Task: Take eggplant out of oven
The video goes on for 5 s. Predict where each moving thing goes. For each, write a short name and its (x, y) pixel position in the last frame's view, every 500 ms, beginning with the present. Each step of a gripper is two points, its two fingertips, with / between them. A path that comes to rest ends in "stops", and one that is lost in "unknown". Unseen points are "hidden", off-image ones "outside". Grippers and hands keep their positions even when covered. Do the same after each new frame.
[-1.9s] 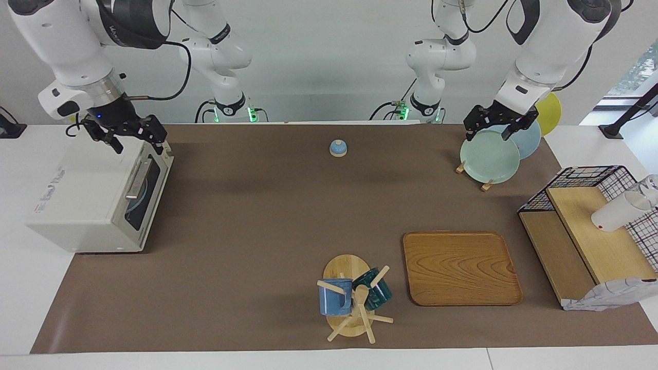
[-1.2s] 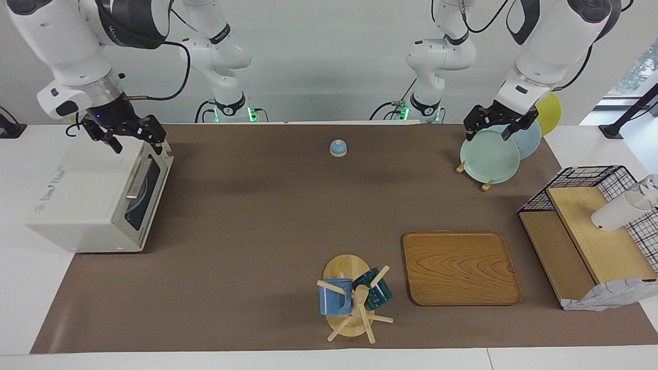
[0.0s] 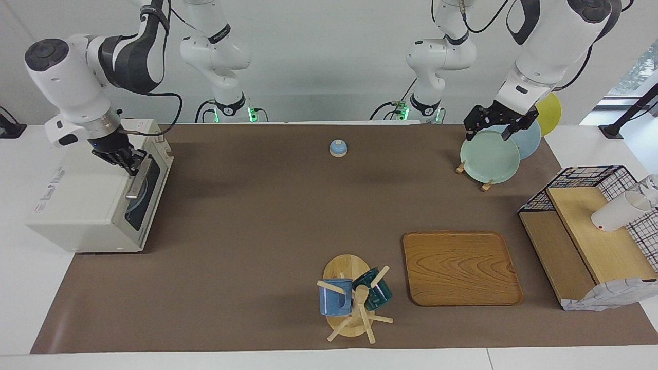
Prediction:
oven door: (145, 196) (145, 196) (147, 196) (158, 196) (171, 202) (177, 207) stops
light blue plate: (144, 193) (144, 193) (144, 193) (144, 193) (144, 193) (144, 193) (144, 193) (144, 193) (144, 193) (147, 195) (182, 189)
dark eggplant: hidden hidden hidden hidden (132, 193) (132, 193) (132, 193) (132, 193) (132, 193) (135, 195) (171, 189)
robot's right gripper: (134, 173)/(134, 173) (138, 177)/(139, 177) (142, 178)/(142, 178) (173, 185)/(174, 185) (199, 205)/(199, 205) (209, 215)/(209, 215) (212, 206)/(221, 207) (171, 194)/(185, 196) (163, 196)/(177, 198) (173, 197)/(174, 197) (202, 186)/(203, 186)

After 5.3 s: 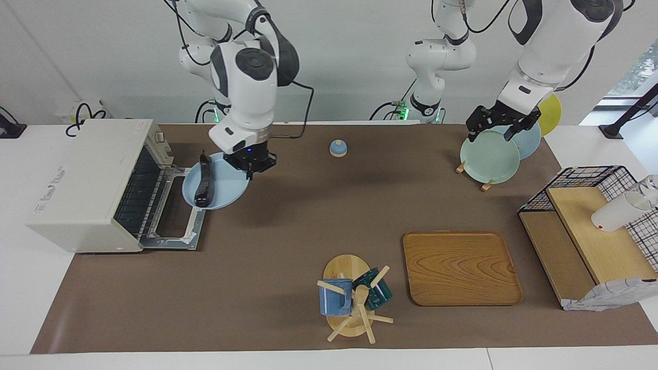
oven door: (178, 208) (178, 208) (178, 208) (178, 208) (178, 208) (178, 208) (178, 208) (178, 207) (172, 203) (154, 195) (147, 196)
light blue plate: (216, 181) (302, 193) (334, 199) stops
dark eggplant: (204, 181) (290, 192) (323, 197) (331, 199) (327, 199) (327, 199) (327, 199) (327, 199) (330, 201) (359, 209) (419, 236)
robot's left gripper: (473, 139)/(506, 137) (481, 142)/(514, 140) (488, 144)/(521, 141) (487, 144)/(520, 142) (466, 151)/(500, 150) (377, 178)/(408, 179) (324, 194)/(352, 196) (313, 198)/(339, 201) (322, 203)/(333, 204) (352, 212)/(361, 212) (433, 236)/(442, 235)
robot's right gripper: (248, 178)/(249, 178) (329, 188)/(330, 188) (367, 196)/(367, 196) (363, 197)/(370, 198) (305, 202)/(306, 202) (232, 202)/(232, 202) (210, 210)/(211, 210) (209, 210)/(209, 210) (206, 208)/(206, 208) (162, 190)/(162, 190) (152, 177)/(154, 177)

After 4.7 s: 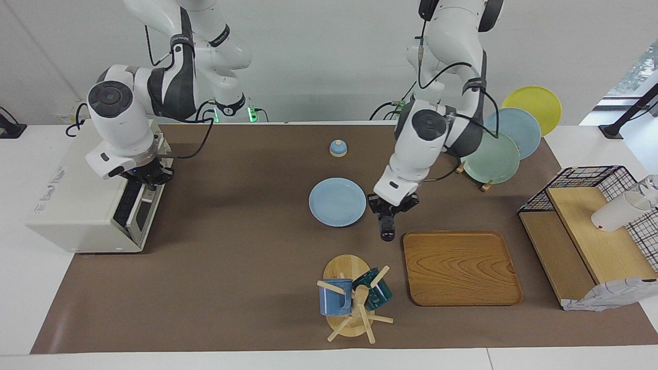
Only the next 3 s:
dark eggplant: (386, 216) (436, 246) (458, 261) stops
robot's left gripper: (380, 218)/(390, 218) (445, 248)/(455, 246) (454, 264)/(465, 263) (453, 250)/(482, 248) (479, 182)/(512, 181) (478, 144)/(510, 142) (474, 135)/(507, 134)
robot's right gripper: (153, 188)/(153, 188) (153, 172)/(160, 172) (146, 164)/(180, 163) (150, 165)/(187, 162) (148, 159)/(185, 158) stops

